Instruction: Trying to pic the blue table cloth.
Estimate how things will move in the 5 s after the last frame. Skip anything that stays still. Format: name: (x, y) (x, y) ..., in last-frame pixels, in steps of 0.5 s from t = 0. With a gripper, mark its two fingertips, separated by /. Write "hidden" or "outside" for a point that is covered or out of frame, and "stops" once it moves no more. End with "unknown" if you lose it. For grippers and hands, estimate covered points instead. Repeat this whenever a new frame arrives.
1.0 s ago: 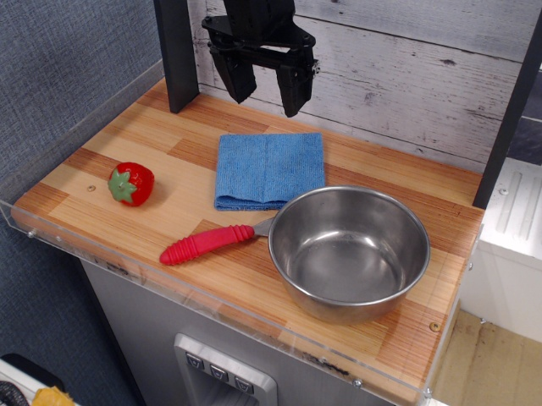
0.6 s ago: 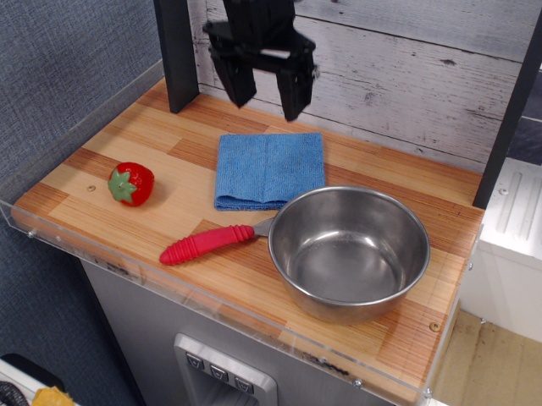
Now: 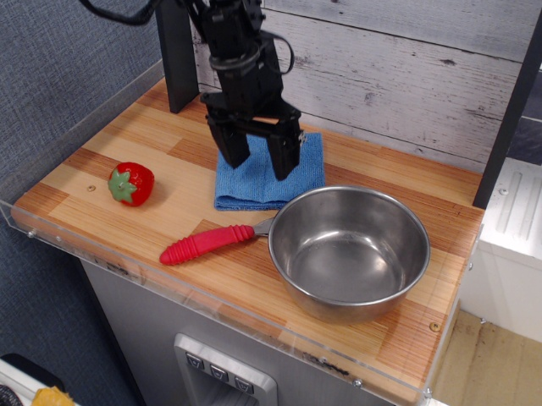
blue folded cloth: (269, 171) (268, 170) (264, 167) (265, 164) (281, 160) (321, 161) (363, 173) (394, 186) (424, 199) (395, 215) (387, 213)
steel bowl: (348, 253) (348, 253) (348, 253) (348, 253) (348, 253) (348, 253) (348, 253) (348, 253) (348, 253) (316, 261) (308, 259)
black robot gripper: (236, 167)/(282, 179) (228, 185)/(272, 199) (222, 182)/(266, 198) (224, 178)/(268, 198) (241, 174)/(284, 193) (279, 170)/(323, 191) (319, 179)/(365, 200) (345, 190)/(391, 213) (371, 200)/(418, 226) (339, 209)/(390, 237) (342, 207)/(390, 231)

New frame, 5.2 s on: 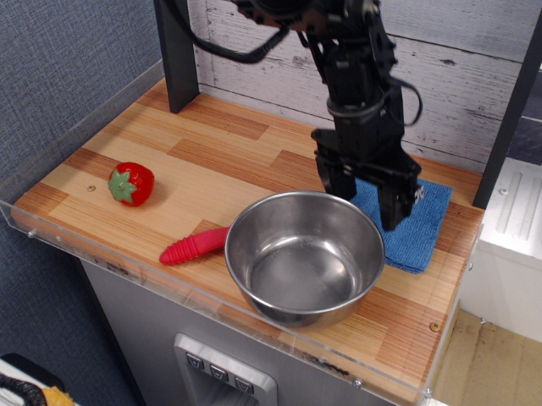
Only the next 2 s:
black robot gripper: (343, 206)/(390, 229) (344, 168)/(398, 186) (309, 120)/(365, 133) (298, 118)/(355, 129) (294, 116)/(350, 127)

